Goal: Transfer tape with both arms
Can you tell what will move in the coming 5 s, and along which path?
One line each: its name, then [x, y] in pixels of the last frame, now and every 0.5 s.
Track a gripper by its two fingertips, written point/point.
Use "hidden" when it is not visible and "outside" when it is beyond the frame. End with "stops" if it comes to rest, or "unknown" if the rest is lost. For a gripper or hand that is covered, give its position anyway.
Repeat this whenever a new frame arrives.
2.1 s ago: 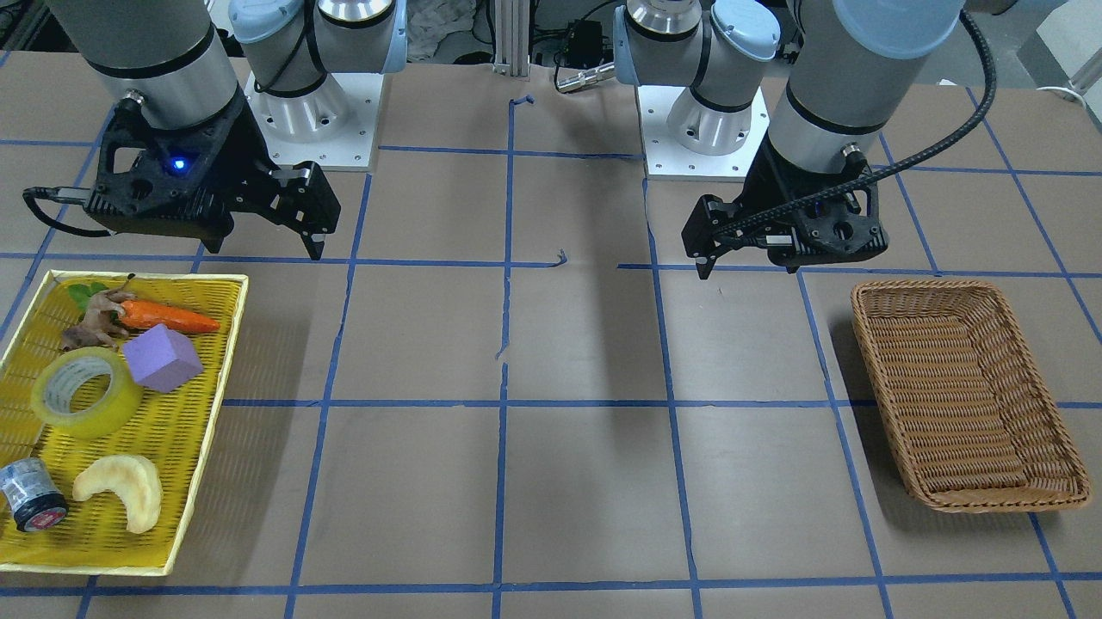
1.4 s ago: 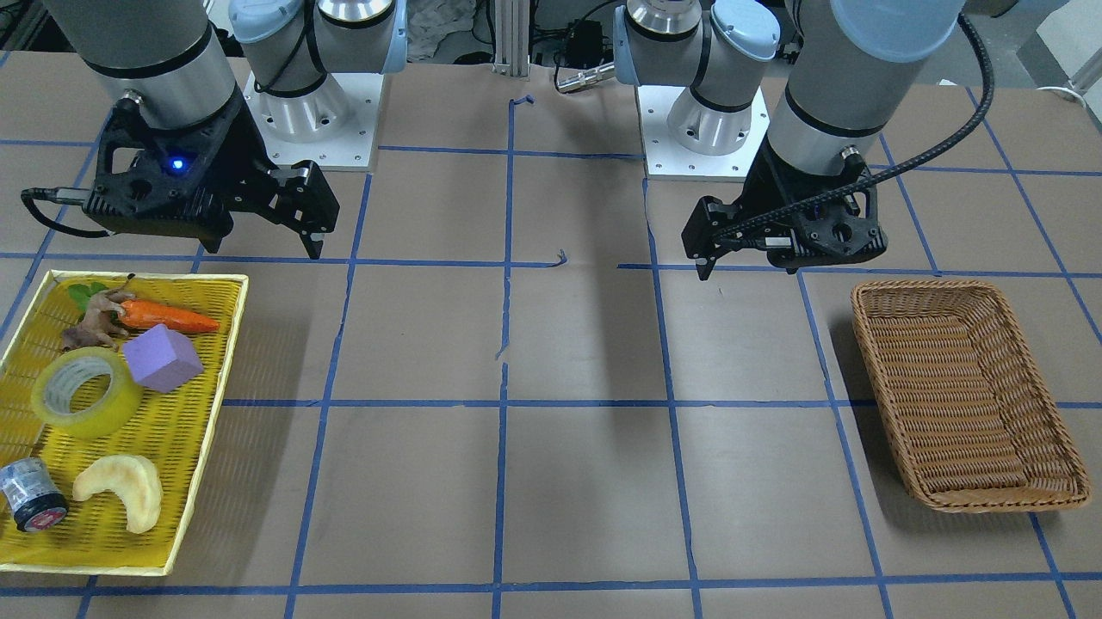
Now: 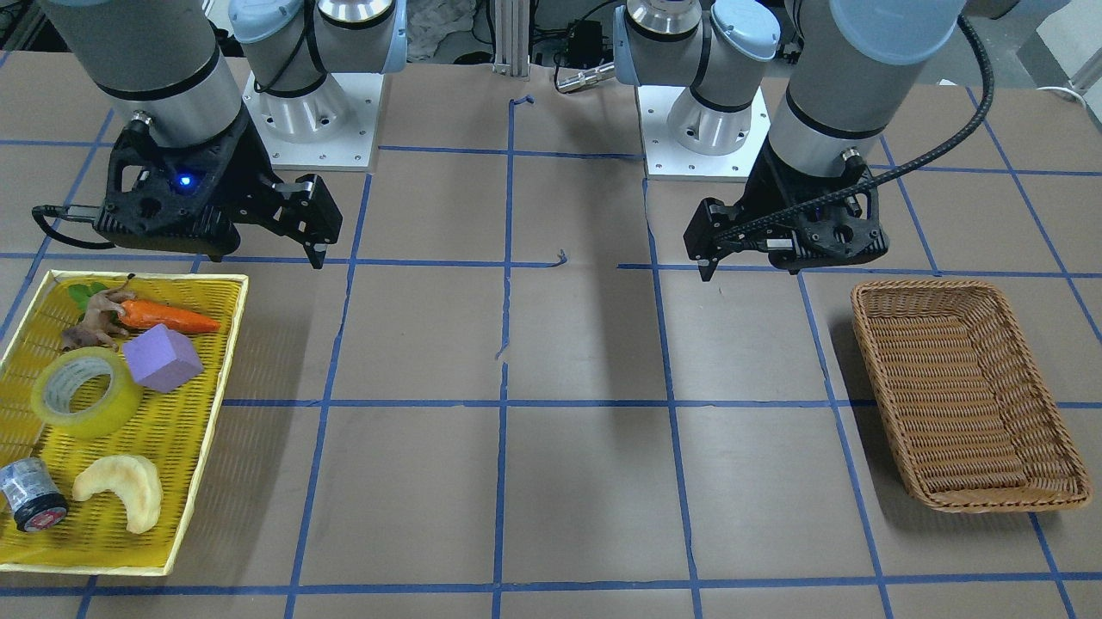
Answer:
yellow tape roll: [86, 390] [86, 390] [86, 390] [86, 390] [86, 390] [86, 390] [91, 388] [96, 385] [76, 401] [61, 436] [253, 459]
robot's right gripper: [317, 260]/[227, 254] [317, 261]/[227, 255] [297, 269]/[205, 266] [181, 292]/[84, 312] [80, 336]/outside [54, 379]/outside [89, 389]/[32, 423] [84, 398]/[58, 413] [35, 412]/[18, 420] [26, 451]/[5, 460] [210, 477]/[190, 483]

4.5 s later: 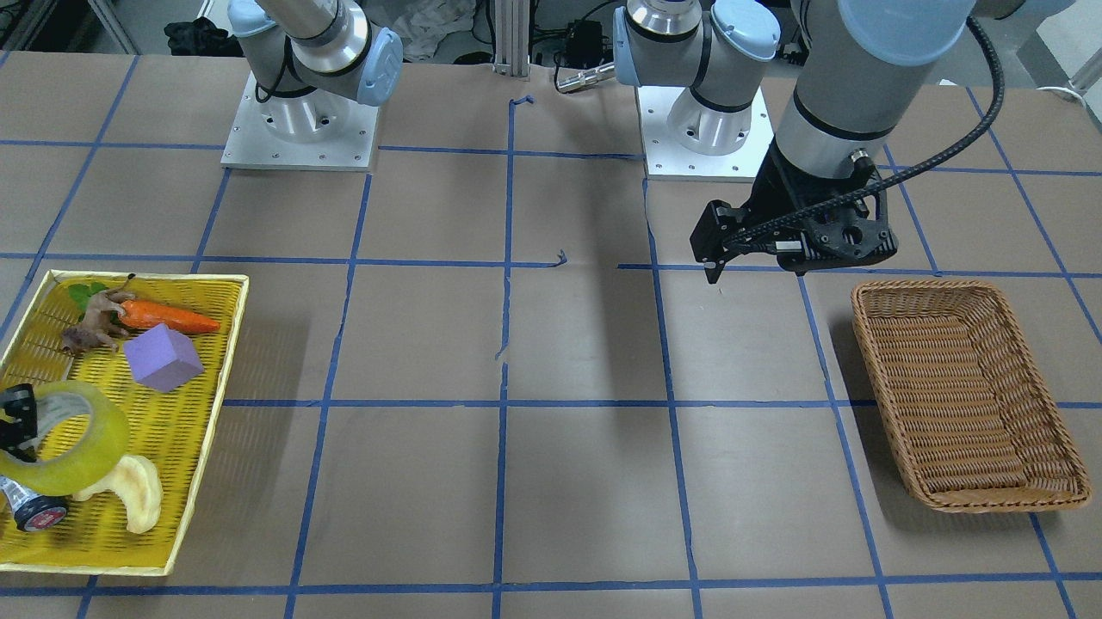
yellow tape roll: [60, 438] [266, 461] [421, 474] [457, 464] [494, 455] [511, 452] stops
robot's left gripper: [790, 273]/[711, 280] [790, 272]/[711, 280] [791, 272]/[712, 280] [791, 273]/[712, 280] [792, 273]/[713, 281] [792, 272]/[713, 280] [793, 278]/[714, 286] [766, 338]/[689, 347] [652, 427]/[580, 434] [591, 450]/[527, 457] [578, 448]/[516, 455]
robot's right gripper: [33, 453]/[12, 462] [224, 478]/[204, 483] [423, 475]/[406, 477] [485, 457]/[470, 460] [485, 455]/[470, 458] [485, 454]/[465, 458] [491, 448]/[419, 460] [350, 361]/[260, 361] [306, 257]/[216, 256] [314, 253]/[225, 254] [316, 253]/[228, 254]

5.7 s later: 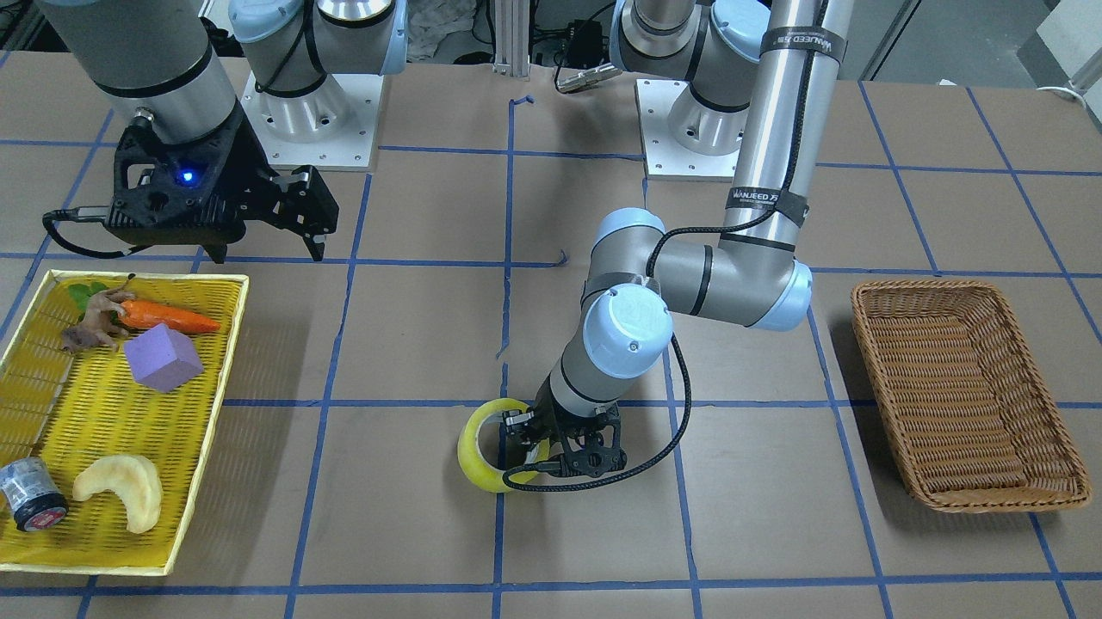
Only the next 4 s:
yellow tape roll: [501, 445] [579, 459] [708, 441] [844, 418] [976, 395] [967, 395] stops
robot's left gripper: [545, 444]/[526, 446] [602, 457]/[586, 460] [841, 431]/[824, 433] [1010, 397]/[995, 397] [1013, 400]/[999, 399] [1005, 394]/[988, 394] [1058, 357]/[994, 361] [994, 321]/[920, 333] [853, 287]/[771, 291]

